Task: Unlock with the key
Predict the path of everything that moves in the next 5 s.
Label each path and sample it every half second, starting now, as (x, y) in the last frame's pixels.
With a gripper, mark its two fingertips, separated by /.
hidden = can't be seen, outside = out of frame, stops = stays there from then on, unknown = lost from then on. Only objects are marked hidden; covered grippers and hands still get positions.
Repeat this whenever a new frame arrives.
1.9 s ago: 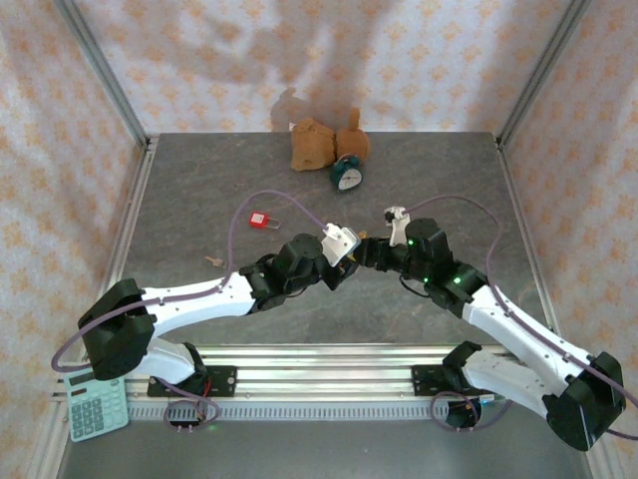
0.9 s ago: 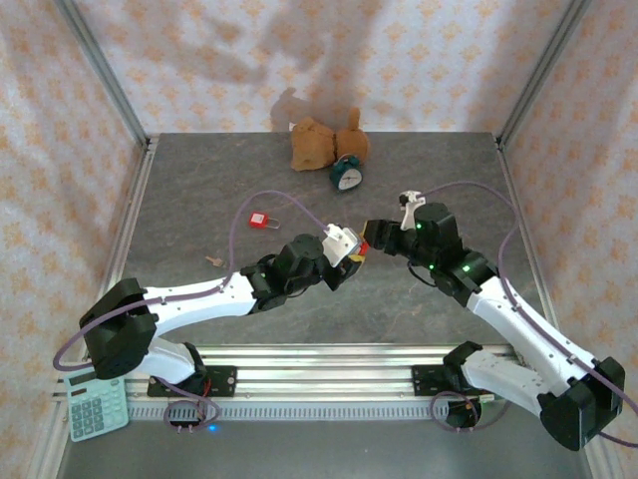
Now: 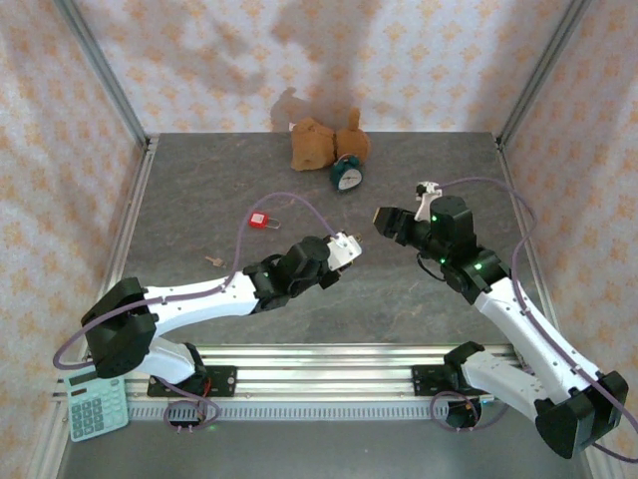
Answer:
red padlock with long shackle: hidden (339, 242) (348, 247) (352, 251) (352, 253) (352, 254) (352, 254) (354, 252) stops
small metal key: (358, 238) (357, 244) (366, 250) (369, 255) (368, 257) (368, 258) (368, 258) (371, 256) hidden hidden hidden
robot's left gripper: (340, 243)/(347, 253) (334, 239)/(338, 248) (346, 246)/(347, 253) (350, 250)/(350, 256) (351, 251)/(351, 257) (350, 252)/(350, 258) (349, 252)/(349, 258) (350, 250)/(351, 255) (357, 246)/(358, 252) stops
robot's right gripper: (378, 213)/(395, 216) (374, 220)/(391, 223) (367, 235)/(382, 238) (371, 251)/(385, 254) (372, 255)/(386, 257) (371, 254)/(386, 257) (370, 253)/(386, 256) (368, 237)/(379, 252) (364, 243)/(370, 255) stops

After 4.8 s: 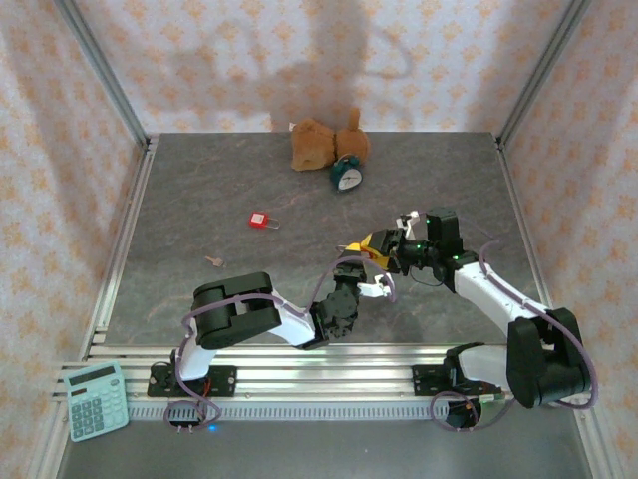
robot's left gripper: (357, 247)/(359, 252) (355, 244)/(358, 254) (342, 248)/(347, 262) (321, 226)/(335, 244) (327, 233)/(338, 254) (339, 248)/(345, 264) (343, 252)/(346, 261) (344, 256)/(344, 256) (342, 256)/(342, 256) (337, 255)/(337, 256) (328, 246)/(334, 266)

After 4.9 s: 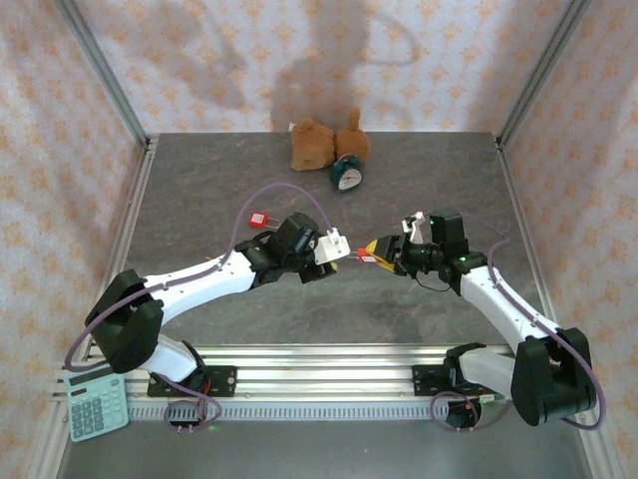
red padlock with long shackle: (362, 255) hidden hidden hidden hidden (360, 244) (366, 246) (369, 245) (370, 245) (366, 246) (364, 246)
robot's left gripper: (328, 247)/(334, 264) (350, 245)/(355, 269) (354, 253)/(358, 270) (356, 257)/(357, 264) (356, 256)/(357, 262) (355, 249)/(356, 254) (363, 247)/(364, 251) (369, 245)/(369, 248) (368, 243)/(369, 247) (331, 237)/(345, 257) (332, 248)/(345, 272)
robot's right gripper: (370, 251)/(375, 257) (364, 256)/(370, 262) (364, 255)/(369, 261) (363, 257)/(368, 262) (362, 252)/(372, 262) (378, 240)/(388, 257) (377, 234)/(384, 252) (377, 237)/(382, 251) (378, 238)/(380, 244) (382, 233)/(384, 237) (366, 242)/(369, 245)

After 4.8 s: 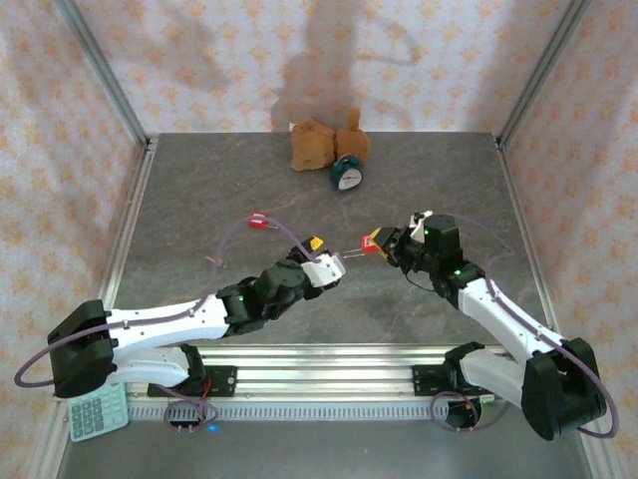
red padlock with long shackle: (364, 246) hidden hidden hidden hidden hidden (356, 270) (353, 270) (348, 268) hidden hidden
robot's left gripper: (321, 242)/(336, 264) (343, 242)/(356, 266) (352, 247)/(363, 269) (356, 252)/(362, 264) (355, 251)/(361, 263) (351, 255)/(356, 266) (352, 270)/(357, 280) (345, 266)/(351, 275) (345, 259)/(351, 268) (337, 249)/(344, 258) (330, 245)/(342, 259)
robot's right gripper: (373, 237)/(375, 241) (364, 245)/(368, 247) (360, 251)/(363, 252) (359, 252)/(363, 253) (359, 252)/(370, 256) (379, 244)/(396, 250) (393, 243)/(411, 252) stops

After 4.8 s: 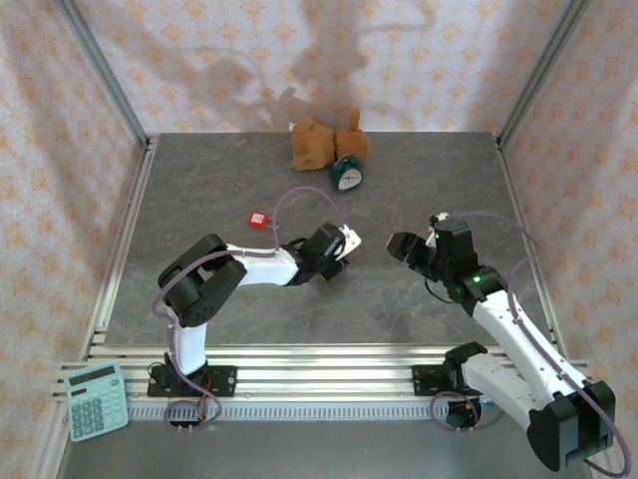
red padlock with short shackle: (262, 221) (262, 221) (262, 221) (262, 221) (262, 221) (262, 221) (264, 224) (276, 225) (287, 227) (299, 229) (296, 230)
robot's left gripper: (332, 246)/(342, 259) (328, 231)/(345, 251) (291, 201)/(319, 215) (201, 213)/(237, 205) (241, 201)/(271, 192) (250, 208)/(278, 198) (252, 220)/(277, 209) (284, 229)/(308, 219) (286, 202)/(313, 202) (288, 220)/(312, 230) (291, 225)/(306, 232)
robot's right gripper: (392, 242)/(409, 252) (392, 242)/(409, 252) (388, 243)/(405, 253) (376, 241)/(393, 249) (373, 240)/(391, 248) stops

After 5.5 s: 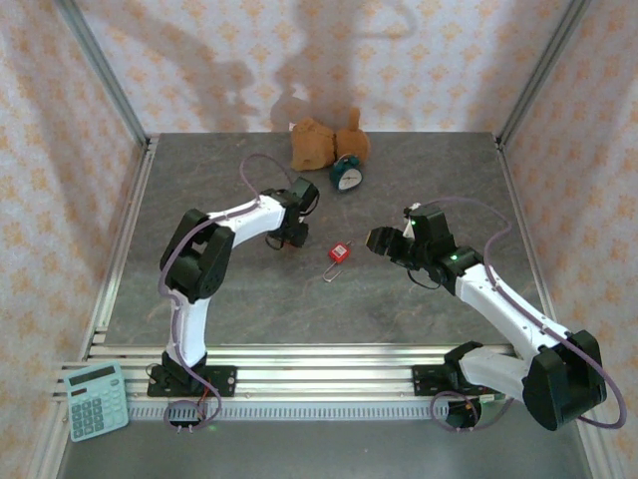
robot's left gripper: (283, 235)/(296, 239) (264, 243)/(293, 247) (219, 256)/(237, 254) (217, 265)/(229, 263) (223, 263)/(225, 262) (228, 262)/(228, 262) (288, 283)/(288, 283) (314, 277)/(318, 276) (302, 266)/(319, 262) (221, 260)/(254, 244) (206, 279)/(236, 261)
robot's right gripper: (371, 240)/(389, 248) (369, 241)/(387, 250) (367, 240)/(381, 247) (366, 241)/(380, 247) (366, 241)/(379, 247) (366, 242)/(379, 248) (364, 243)/(378, 249) (364, 245)/(378, 251) (353, 254)/(365, 258) (318, 265)/(326, 263) (309, 274)/(318, 271)

